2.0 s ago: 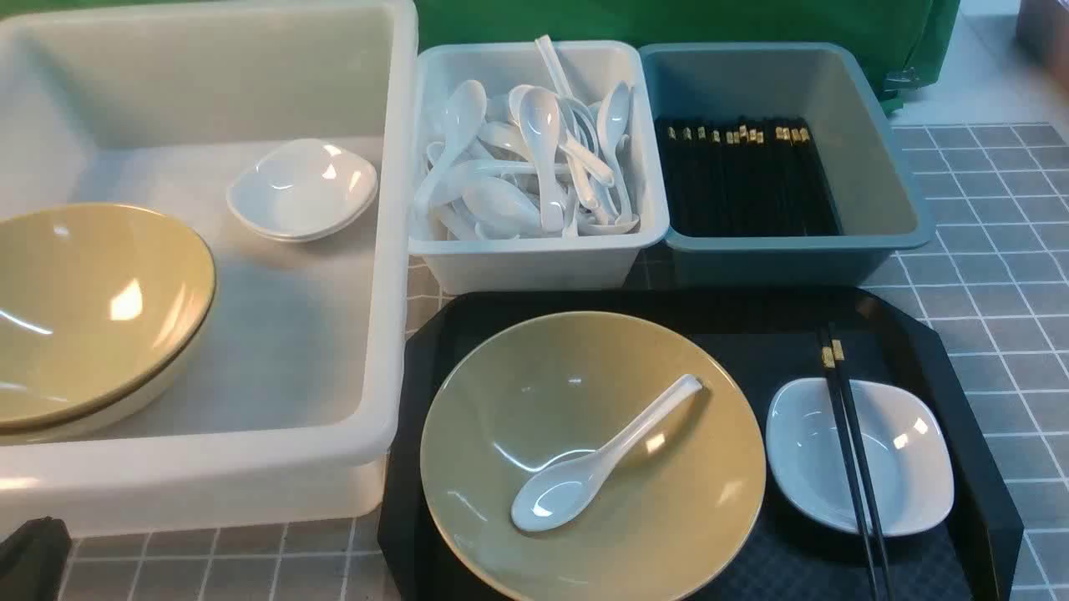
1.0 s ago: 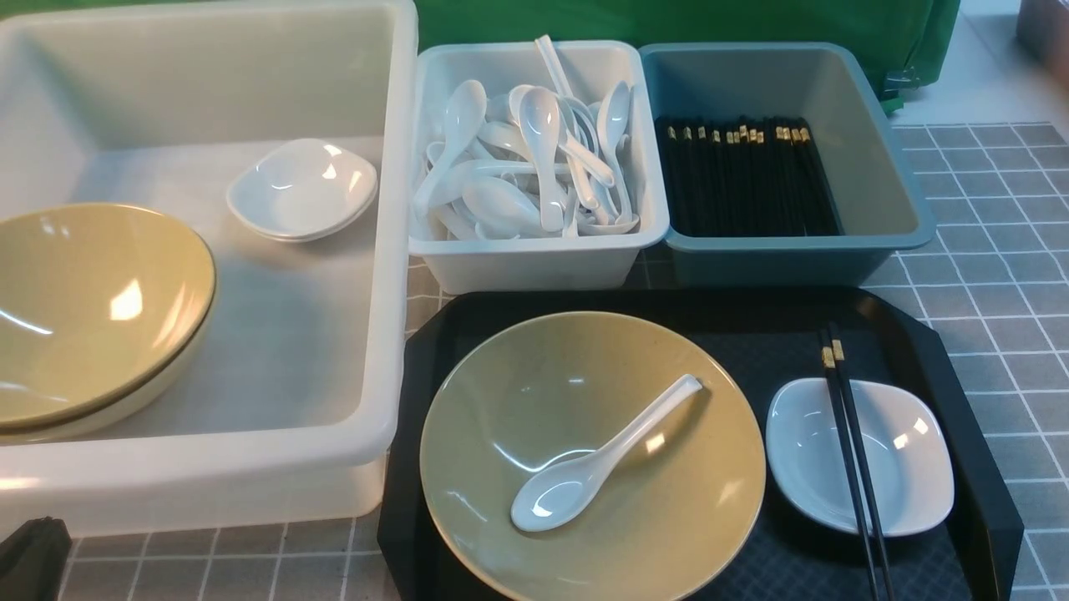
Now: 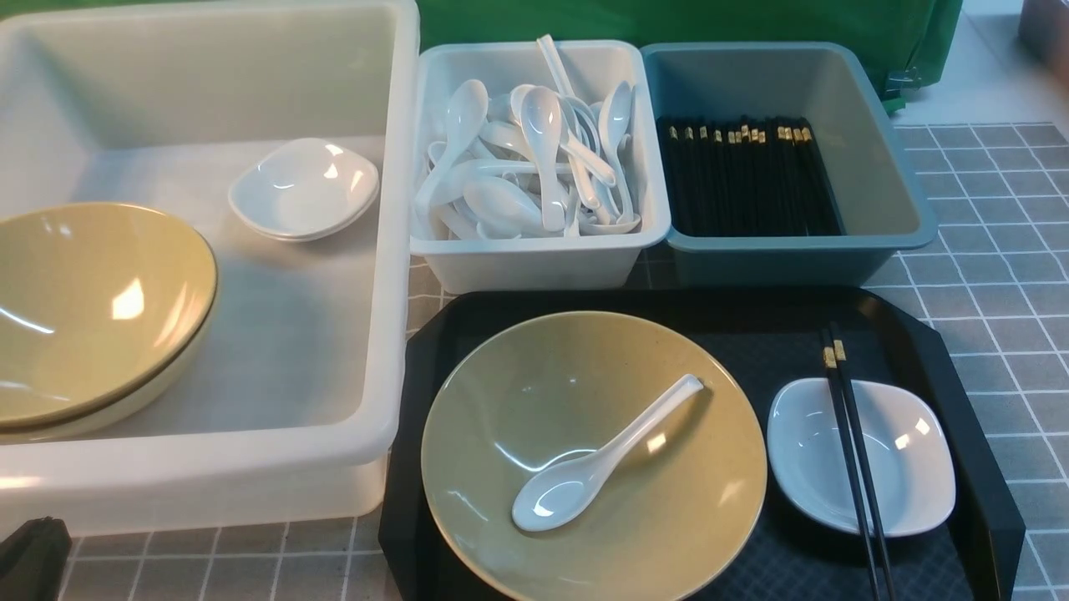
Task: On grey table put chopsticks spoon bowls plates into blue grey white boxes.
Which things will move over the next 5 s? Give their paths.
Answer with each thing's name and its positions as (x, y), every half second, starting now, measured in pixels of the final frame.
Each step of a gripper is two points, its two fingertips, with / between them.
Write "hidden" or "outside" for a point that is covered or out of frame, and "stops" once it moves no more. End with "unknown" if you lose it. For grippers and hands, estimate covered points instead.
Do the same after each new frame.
pair of black chopsticks: (855, 462) (855, 462) (855, 462) (855, 462) (855, 462) (855, 462) (855, 462) (855, 463) (857, 462) (866, 403) (837, 142)
robot's left gripper: (45, 542)/(45, 542) (81, 530)/(81, 530) (104, 496)/(104, 496) (66, 418)/(66, 418) (55, 384)/(55, 384) (302, 363)/(302, 363) (480, 391)/(480, 391) (488, 365)/(488, 365) (482, 360)/(482, 360) (479, 365)/(479, 365) (553, 159)/(553, 159)
robot's right gripper: outside outside outside outside outside (985, 473)/(994, 468) (857, 449)/(920, 431) (817, 459)/(883, 449) (835, 457)/(856, 454) (860, 417)/(880, 412) (811, 123)/(831, 120)

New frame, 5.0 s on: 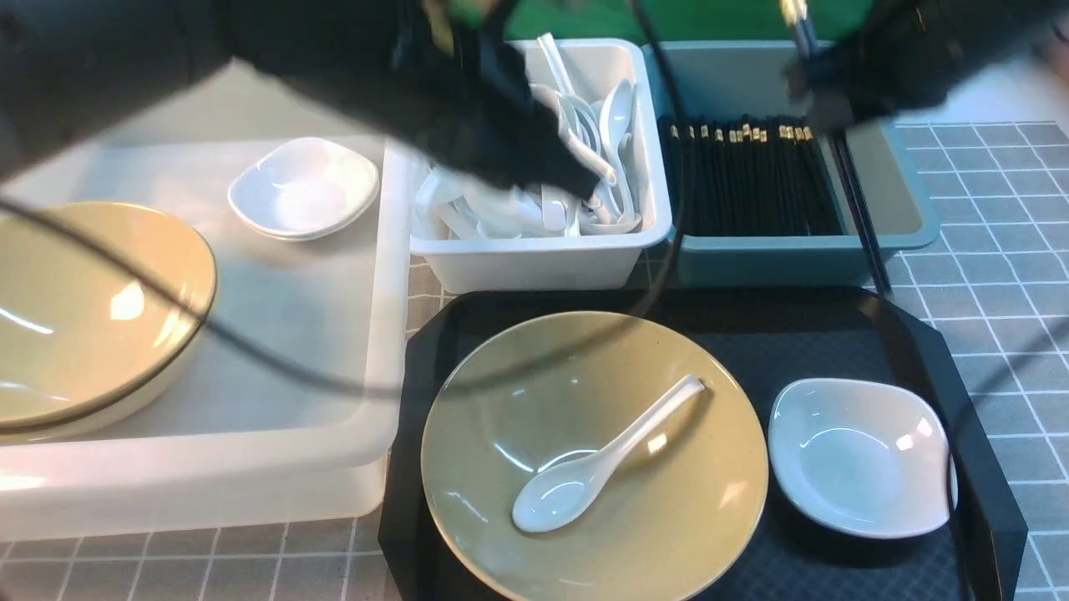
pair of black chopsticks: (837, 142) (782, 97) (765, 180) stops
white soup spoon: (601, 457) (601, 457) (601, 457) (601, 457) (601, 457) (598, 430) (582, 294) (566, 159) (554, 69) (555, 149) (553, 154)
robot's left gripper: (553, 159)/(553, 159) (576, 78)/(576, 78) (516, 92)/(516, 92) (278, 282)/(278, 282) (274, 470)/(274, 470) (285, 482)/(285, 482) (295, 456)/(295, 456) (412, 300)/(412, 300) (445, 172)/(445, 172) (416, 204)/(416, 204) (470, 221)/(505, 245)
robot's right gripper: (811, 123)/(831, 120) (766, 76)/(782, 77) (762, 120)/(815, 113) (699, 149)/(743, 94) (688, 484)/(668, 407) (647, 469)/(618, 411) (646, 413)/(639, 397) (610, 119)/(618, 104) (565, 113)/(580, 108) (596, 110)/(659, 78) (796, 127)/(823, 106)

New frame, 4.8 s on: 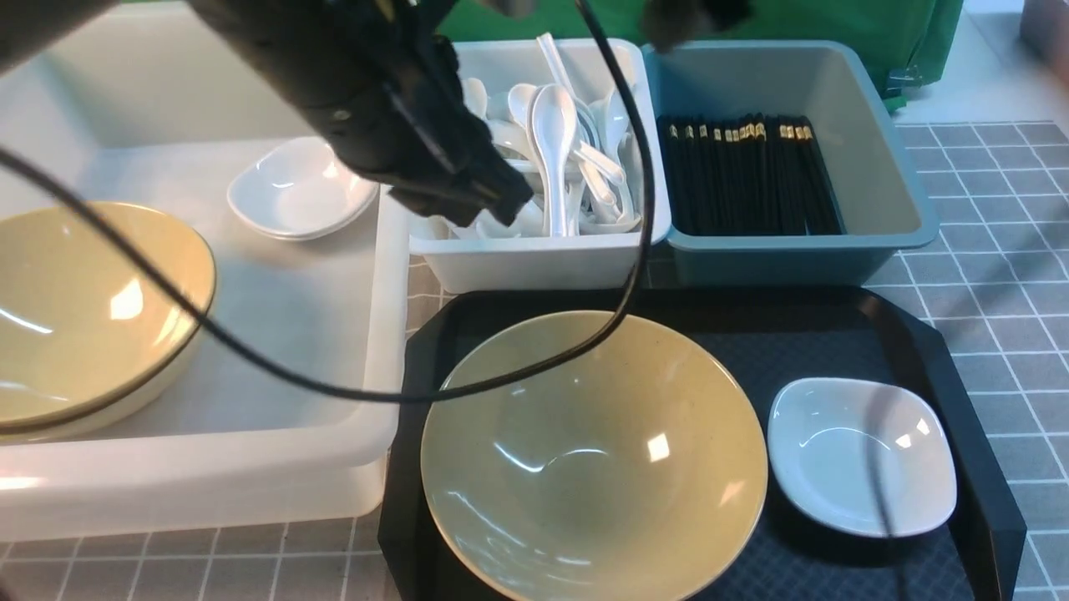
large tan bowl: (593, 456) (593, 456) (643, 450) (592, 303) (250, 196) (62, 223) (67, 274) (63, 300) stops
small white dish: (862, 456) (862, 456) (862, 456) (862, 456) (862, 456) (862, 456) (862, 456) (862, 456) (862, 456) (862, 456) (831, 398)
robot's left gripper: (455, 201)/(465, 207) (504, 290)/(551, 328) (539, 362)/(554, 374) (526, 239)/(527, 239) outside outside outside outside (516, 255)/(594, 285) (730, 389)/(803, 416) (776, 404)/(836, 429)
robot's right gripper: (653, 47)/(699, 20) (970, 314)/(986, 295) (969, 370)/(984, 352) (870, 336)/(873, 331) (541, 97)/(544, 91) (450, 96)/(453, 90) (450, 95)/(453, 89) (509, 64)/(512, 58) (1003, 321)/(1007, 316) outside outside

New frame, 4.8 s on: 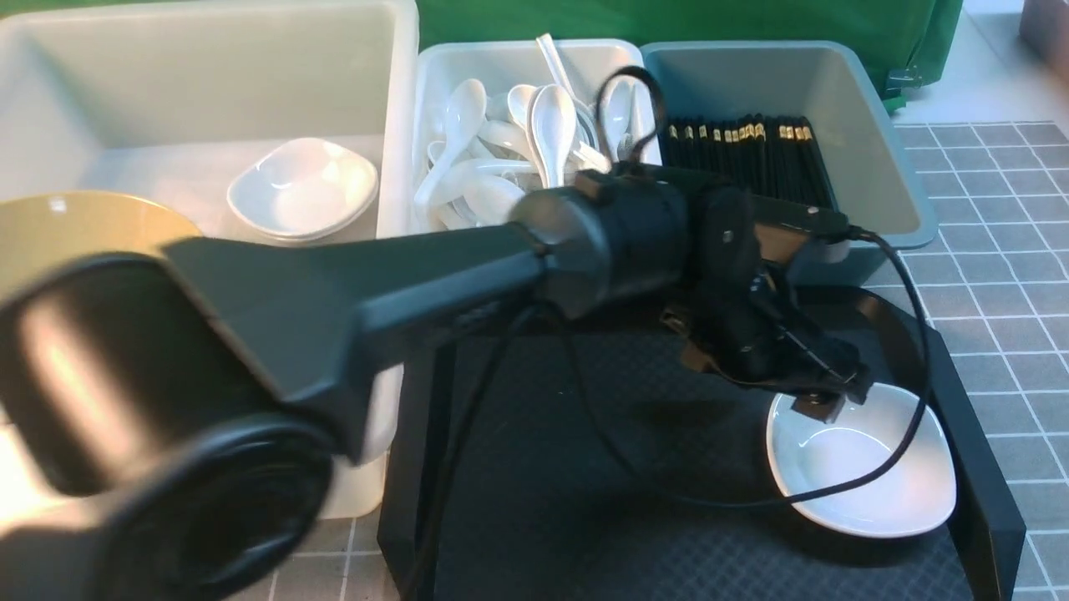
small white dish: (862, 456) (784, 312) (707, 169) (217, 30) (281, 122) (291, 152) (301, 182) stops
robot's left gripper: (767, 385)/(836, 412) (805, 412)/(813, 415) (620, 91)/(622, 91) outside (223, 110)/(224, 110) (249, 145)/(255, 143) (198, 151)/(262, 147) outside outside outside outside
robot's right gripper: outside outside (1016, 277)/(1019, 271) (615, 112)/(618, 104) (509, 88)/(512, 81) (506, 111)/(510, 104) (522, 123)/(526, 115) (708, 11)/(713, 2) (914, 236)/(919, 227) (925, 300)/(930, 290) (916, 326)/(921, 317)

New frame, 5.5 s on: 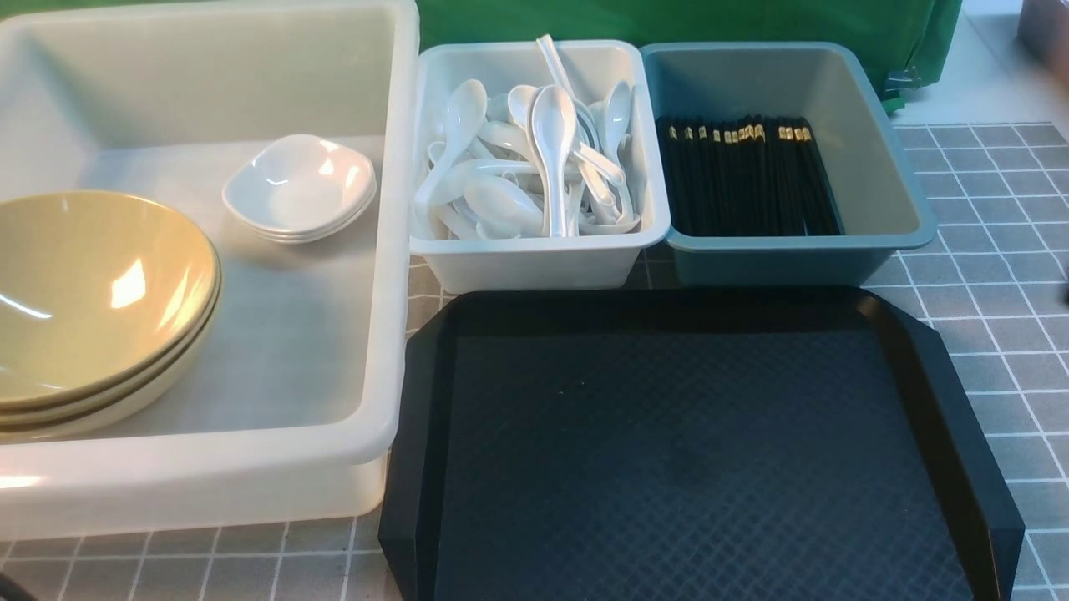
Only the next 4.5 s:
robot's left gripper: outside outside outside outside outside outside (49, 541)/(49, 541) stops

